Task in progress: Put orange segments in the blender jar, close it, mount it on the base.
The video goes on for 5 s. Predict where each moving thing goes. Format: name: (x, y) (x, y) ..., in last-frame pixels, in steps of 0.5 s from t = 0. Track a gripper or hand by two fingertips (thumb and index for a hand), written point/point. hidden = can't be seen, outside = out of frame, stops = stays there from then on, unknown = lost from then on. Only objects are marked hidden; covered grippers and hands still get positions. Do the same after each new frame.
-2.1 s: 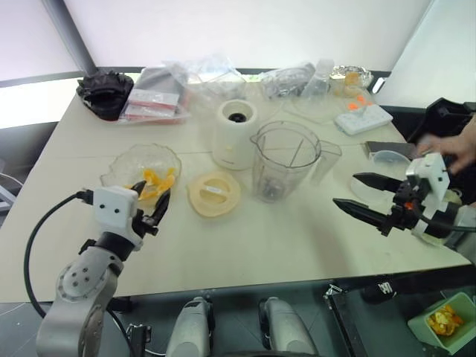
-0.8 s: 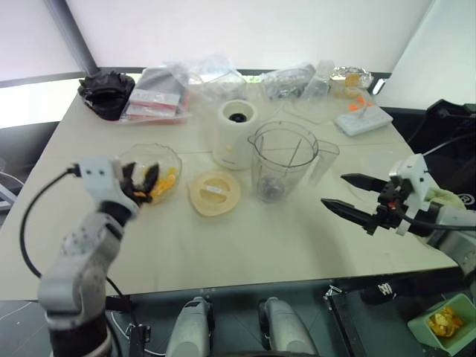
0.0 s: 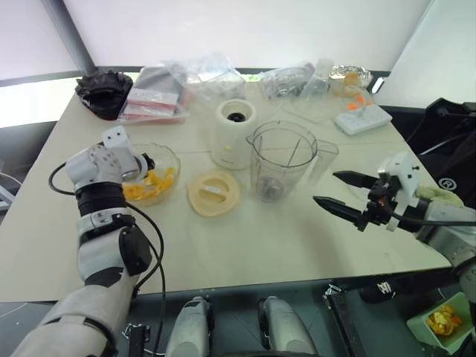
orange segment: (154, 179) (154, 179) (154, 179) (162, 168) (201, 112) (241, 57) (315, 72) (311, 125) (283, 156) (273, 181) (273, 181)
left gripper: (135, 158)/(152, 163) (140, 165)/(156, 169) (144, 170)/(162, 171) (157, 161)/(174, 160) (199, 104)/(209, 109) (240, 48)/(244, 58) (314, 61)/(315, 71) (310, 113)/(313, 119) (295, 118)/(299, 123) (272, 120)/(282, 131) (205, 162)/(224, 181)
right gripper: (312, 197)/(332, 173) (312, 198)/(332, 175) (311, 198)/(331, 175) (310, 200)/(332, 177) (312, 203)/(334, 182) (313, 207)/(337, 187) (324, 215)/(354, 199) (329, 217)/(364, 203) (327, 214)/(360, 198) (336, 207)/(371, 194) (363, 196)/(401, 194)

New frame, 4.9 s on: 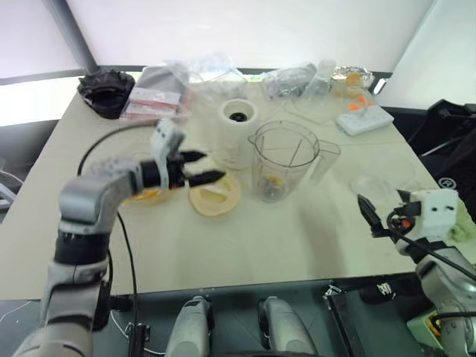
translucent plastic measuring cup: (382, 177) (382, 177) (382, 177) (382, 177) (382, 177) (382, 177) (382, 178) (385, 177) (382, 165) (391, 119) (334, 100)
left gripper: (207, 155)/(226, 173) (196, 189)/(213, 212) (211, 206)/(229, 231) (213, 207)/(231, 234) (214, 204)/(231, 232) (214, 202)/(231, 229) (215, 203)/(231, 230) (215, 203)/(231, 230) (222, 193)/(242, 219) (221, 190)/(240, 216) (219, 190)/(239, 215)
right gripper: (358, 194)/(396, 190) (384, 202)/(419, 206) (402, 193)/(434, 201) (405, 191)/(434, 196) (404, 186)/(430, 188) (402, 181)/(427, 181) (407, 187)/(418, 184) (409, 178)/(418, 177) (409, 163)/(417, 161) (421, 122)/(430, 119) (364, 89)/(370, 84)

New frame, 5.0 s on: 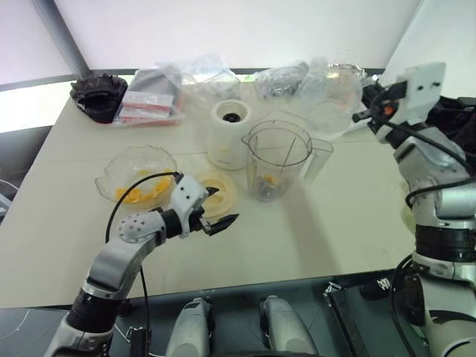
translucent plastic measuring cup: (334, 100) (318, 105) (315, 107) (314, 110) (312, 111) (310, 113) (346, 94) (383, 118) (386, 154) (383, 167) (382, 173)
right gripper: (364, 89)/(370, 84) (345, 85)/(352, 79) (339, 80)/(347, 73) (338, 80)/(345, 73) (335, 80)/(342, 73) (335, 80)/(341, 73) (376, 79)/(383, 75) (409, 120)/(417, 118) (412, 157)/(421, 154) (409, 171)/(422, 169) (407, 180)/(427, 180)

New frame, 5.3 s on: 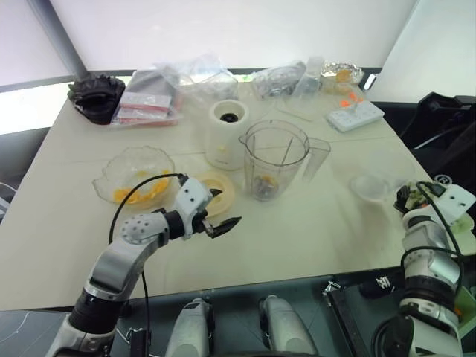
orange segment: (269, 181) (272, 181) (276, 181) (280, 181) (280, 181) (280, 181) (280, 181) (278, 181) stops
translucent plastic measuring cup: (382, 176) (385, 177) (389, 178) stops
beige blender lid: (209, 194) (212, 194) (215, 193) (219, 193) (219, 193) (219, 193) (219, 193) (218, 194) (213, 187) (210, 171) (210, 158)
clear blender jar: (278, 159) (282, 159) (287, 160) (292, 160) (292, 160) (292, 160) (292, 160) (289, 160) stops
left gripper: (222, 191)/(242, 218) (219, 185)/(232, 211) (212, 175)/(218, 200) (205, 165)/(205, 190) (214, 175)/(212, 191) (221, 181)/(219, 193) (224, 186)/(223, 195) (223, 189)/(222, 195) (217, 180)/(216, 188) (210, 162)/(211, 173) (207, 149)/(210, 160)
right gripper: (405, 185)/(430, 187) (381, 186)/(408, 184) (348, 185)/(375, 179) (315, 184)/(343, 173) (306, 193)/(332, 178) (292, 207)/(318, 188) (291, 209)/(318, 190) (294, 206)/(322, 188) (299, 193)/(329, 182) (308, 175)/(339, 170) (313, 164)/(338, 162)

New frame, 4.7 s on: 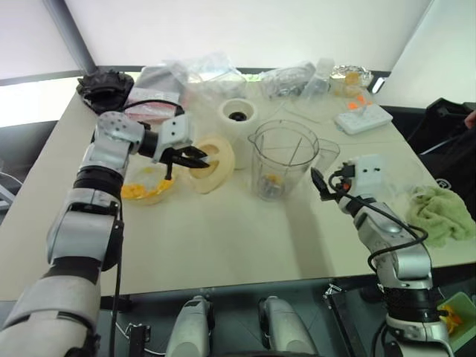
orange segment: (274, 179) (275, 179) (277, 179) (251, 191) (246, 196) stops
beige blender lid: (210, 164) (209, 154) (204, 140) (222, 112) (248, 112) (250, 147) (252, 158) (252, 162) stops
clear blender jar: (286, 159) (287, 159) (289, 160) (258, 171) (251, 176) stops
left gripper: (207, 155)/(210, 166) (207, 145)/(210, 157) (202, 130)/(205, 142) (221, 101)/(224, 115) (246, 100)/(249, 115) (255, 136)/(254, 149) (259, 148)/(257, 160) (260, 154)/(257, 166) stops
right gripper: (312, 167)/(344, 164) (314, 162)/(334, 161) (318, 161)/(326, 160) (289, 168)/(298, 167) (283, 171)/(292, 170) (285, 172)/(293, 170) (286, 174)/(294, 172) (286, 176)/(294, 174) stops
human hand: (465, 122)/(470, 129) (466, 122)/(471, 129) (468, 122)/(472, 129) (467, 122)/(471, 129) (467, 122)/(471, 129) (468, 123)/(471, 129) (465, 125)/(469, 131) (460, 123)/(464, 129) (458, 123)/(461, 130) (457, 126)/(460, 132) (456, 127)/(460, 134)

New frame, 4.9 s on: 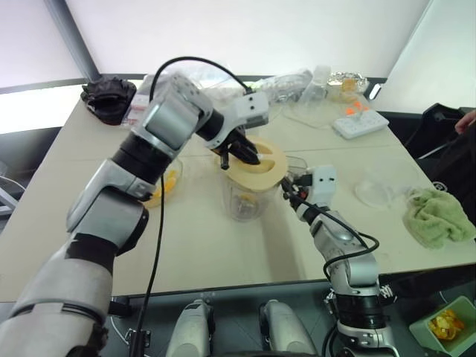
orange segment: (248, 197) (248, 197) (245, 198) (232, 197) (234, 179) (252, 139) (260, 83) (245, 87) (230, 91) (235, 90) (240, 89)
beige blender lid: (253, 164) (253, 165) (250, 162) (240, 157) (243, 132) (259, 75) (271, 1) (248, 9) (226, 16) (231, 16) (237, 16)
clear blender jar: (252, 180) (252, 180) (250, 180) (239, 177) (242, 156) (259, 112) (267, 51) (248, 56) (228, 62) (233, 62) (239, 61)
left gripper: (258, 153)/(260, 164) (258, 154)/(260, 164) (254, 151)/(258, 164) (242, 115)/(251, 124) (220, 113)/(231, 120) (205, 153)/(215, 160) (193, 183)/(202, 191) (191, 186)/(201, 194) stops
right gripper: (284, 178)/(292, 176) (284, 178)/(292, 176) (282, 176)/(290, 175) (273, 172)/(281, 169) (277, 150)/(286, 147) (296, 102)/(304, 99) (307, 33)/(315, 30) (286, 42)/(294, 39) (265, 50)/(272, 47) (269, 50)/(277, 47) (276, 48)/(283, 46)
human hand: (456, 127)/(460, 134) (456, 127)/(460, 134) (454, 124)/(457, 131) (457, 123)/(461, 130) (458, 122)/(461, 129) (460, 122)/(464, 128) (460, 118)/(464, 124) (453, 116)/(457, 122) (446, 114)/(450, 120) (433, 111)/(437, 117) (424, 109)/(428, 115)

